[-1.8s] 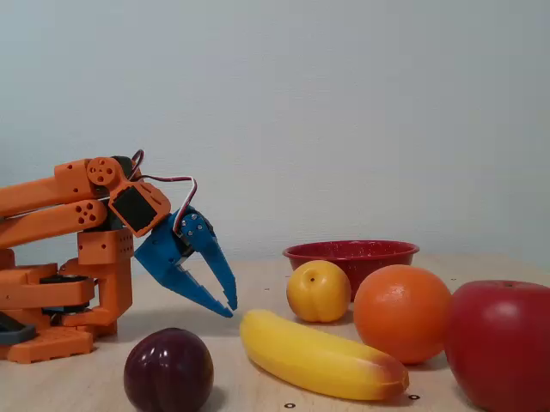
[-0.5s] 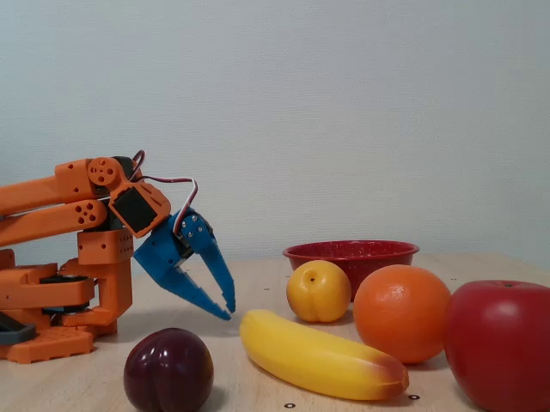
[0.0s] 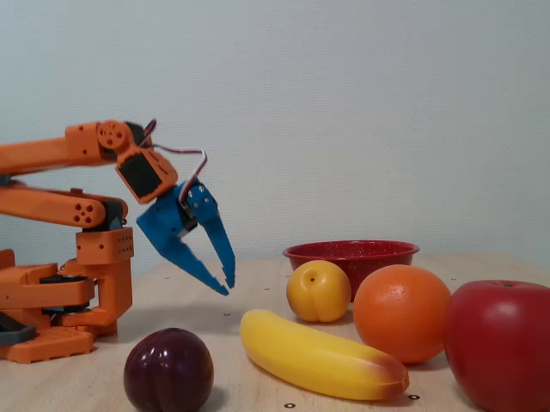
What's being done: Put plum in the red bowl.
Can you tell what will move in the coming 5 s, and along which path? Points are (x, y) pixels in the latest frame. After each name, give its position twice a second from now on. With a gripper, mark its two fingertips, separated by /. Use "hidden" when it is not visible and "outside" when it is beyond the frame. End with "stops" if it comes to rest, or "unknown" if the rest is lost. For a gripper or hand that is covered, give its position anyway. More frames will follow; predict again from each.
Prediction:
gripper: (228, 297)/(228, 297) (219, 273)/(219, 273) (228, 243)/(228, 243) (214, 256)/(215, 256) (193, 242)/(193, 242) (138, 253)/(155, 250) (89, 270)/(137, 268) (83, 305)/(171, 306) (74, 326)/(183, 327) (70, 344)/(184, 345) (72, 366)/(190, 366)

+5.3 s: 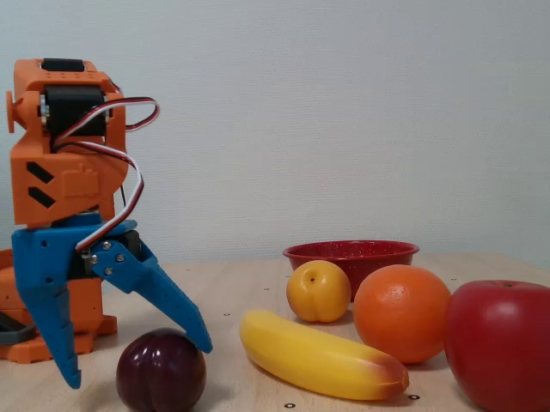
dark purple plum: (162, 372) (159, 372) (160, 373) (160, 373) (160, 373) (157, 373) (149, 373) (150, 346) (176, 300) (290, 193) (330, 167)
gripper: (78, 376)/(197, 375) (92, 387)/(210, 386) (99, 393)/(216, 393) (105, 395)/(223, 394) (105, 395)/(223, 394) (106, 398)/(210, 398) (111, 401)/(196, 400) (110, 392)/(196, 391) (133, 332)/(221, 331) (265, 220)/(339, 201) (310, 194)/(364, 173)

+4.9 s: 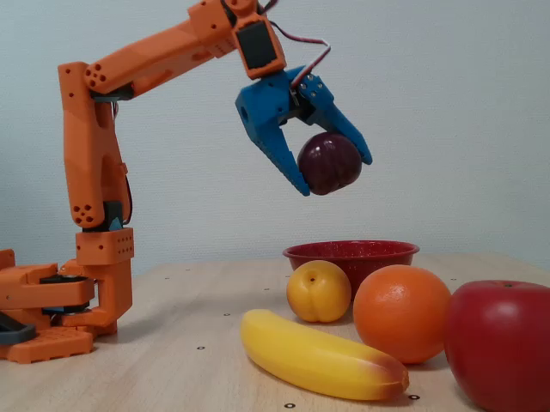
dark purple plum: (329, 163) (334, 181) (338, 198) (343, 221) (343, 259) (343, 274) stops
gripper: (309, 195)/(366, 173) (325, 181)/(364, 156) (328, 212)/(365, 190) (328, 244)/(365, 226) (332, 249)/(380, 224) (340, 244)/(369, 229) (343, 204)/(343, 204) (317, 165)/(317, 165) (258, 174)/(258, 174) (205, 202)/(205, 202) (197, 220)/(197, 220)

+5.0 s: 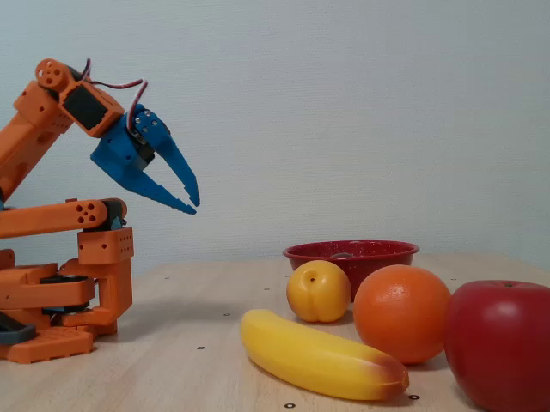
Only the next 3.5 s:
gripper: (197, 220)/(197, 220) (228, 259)/(228, 259) (234, 316)/(234, 316) (228, 337)/(228, 337) stops

